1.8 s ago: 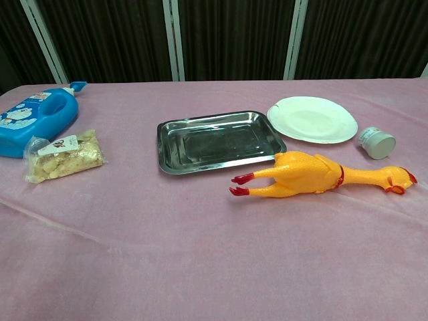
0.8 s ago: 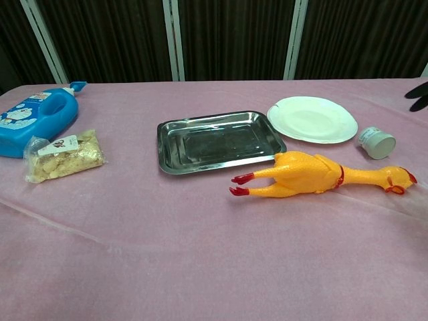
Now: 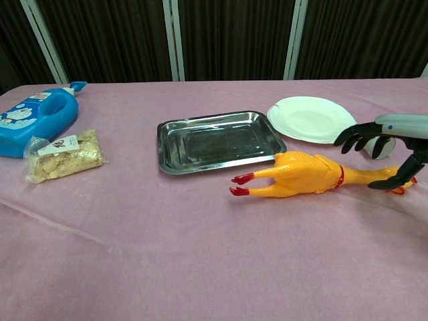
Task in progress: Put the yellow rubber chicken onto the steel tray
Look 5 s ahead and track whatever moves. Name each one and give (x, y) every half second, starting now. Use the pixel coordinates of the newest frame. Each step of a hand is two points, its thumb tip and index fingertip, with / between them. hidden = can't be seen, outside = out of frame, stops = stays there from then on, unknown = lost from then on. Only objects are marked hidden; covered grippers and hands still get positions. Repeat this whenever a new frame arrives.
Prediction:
yellow rubber chicken: (321, 175) (321, 175) (318, 177) (318, 178) (318, 174) (303, 157) (279, 137) (267, 131) (262, 131) stops
left robot hand: outside outside outside outside outside outside (99, 149)/(129, 68) (177, 152)/(197, 78) (215, 149)/(225, 88) (225, 144)/(230, 94) (232, 136)/(234, 98)
right robot hand: (368, 186)/(334, 144) (362, 191)/(338, 167) (349, 193)/(330, 166) (340, 192)/(326, 165) (337, 185)/(326, 161) (328, 169)/(317, 142) (305, 152)/(296, 122) (293, 147)/(286, 116) (288, 148)/(281, 116) stops

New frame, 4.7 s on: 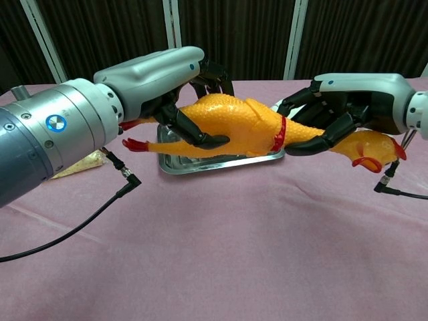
yellow rubber chicken: (258, 131) (259, 130) (255, 123) (257, 126) (260, 127) (256, 121) (258, 122) (256, 124) (255, 123) (258, 118) (270, 112)
left robot hand: (229, 139)/(232, 99) (233, 134)/(235, 98) (225, 142)/(232, 68) (228, 137)/(231, 87) (230, 133)/(233, 93) (227, 126)/(229, 84) (228, 137)/(227, 82) (230, 136)/(225, 88) (232, 129)/(223, 88) (226, 129)/(222, 70) (205, 130)/(209, 42)
right robot hand: (284, 149)/(278, 117) (287, 148)/(282, 115) (292, 148)/(290, 113) (293, 150)/(291, 116) (292, 151)/(291, 119) (293, 145)/(292, 115) (295, 143)/(294, 114) (293, 144)/(292, 115) (290, 145)/(290, 115) (293, 144)/(293, 113) (304, 138)/(304, 108)

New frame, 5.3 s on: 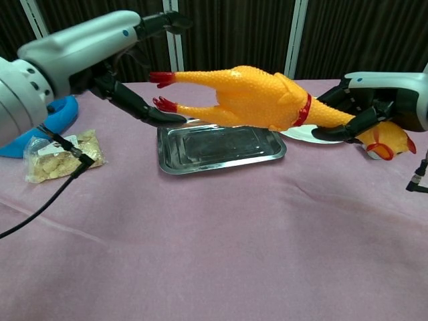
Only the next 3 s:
yellow rubber chicken: (278, 105) (265, 94) (237, 109) (222, 125) (220, 128) (225, 137) (226, 140)
left robot hand: (187, 120)/(191, 25) (95, 104)/(100, 10) (41, 106)/(45, 17) (38, 123)/(46, 39) (37, 127)/(44, 46) (35, 127)/(40, 46) outside
right robot hand: (312, 132)/(313, 103) (295, 116)/(297, 91) (264, 123)/(265, 101) (247, 134)/(247, 114) (245, 137)/(242, 117) (244, 141)/(236, 106) (285, 97)/(276, 73)

